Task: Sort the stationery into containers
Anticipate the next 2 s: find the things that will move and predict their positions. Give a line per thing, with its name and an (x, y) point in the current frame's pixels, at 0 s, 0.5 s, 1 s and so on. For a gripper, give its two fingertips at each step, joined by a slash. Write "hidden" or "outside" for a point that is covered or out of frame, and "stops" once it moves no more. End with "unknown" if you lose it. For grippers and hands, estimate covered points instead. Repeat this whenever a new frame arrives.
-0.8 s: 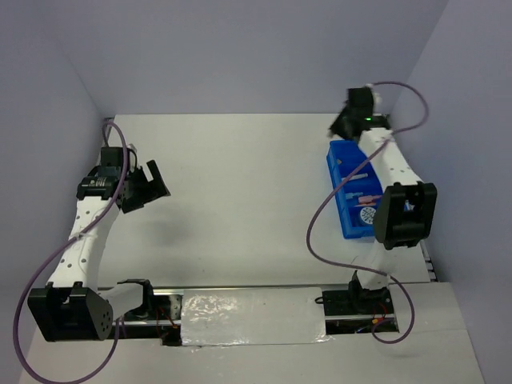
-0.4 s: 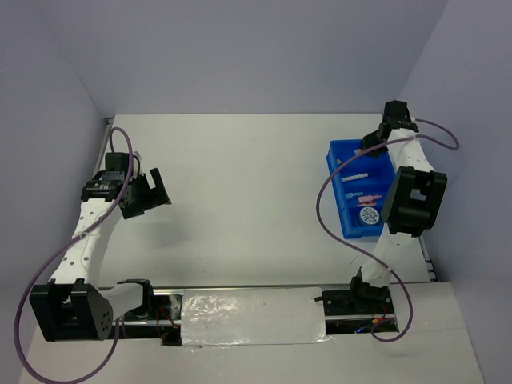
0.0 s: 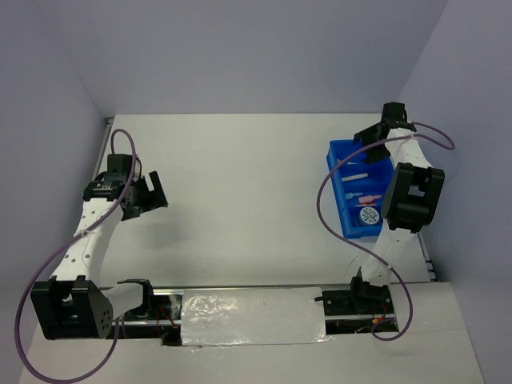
robot's left gripper: (139, 215)/(166, 204) (120, 170)/(149, 159) (112, 174)/(146, 164) (101, 218)/(134, 202) (99, 214)/(132, 198)
robot's right gripper: (356, 143)/(364, 160) (343, 125)/(368, 136) (378, 186)/(414, 193) (381, 215)/(418, 220) (382, 214)/(419, 220)

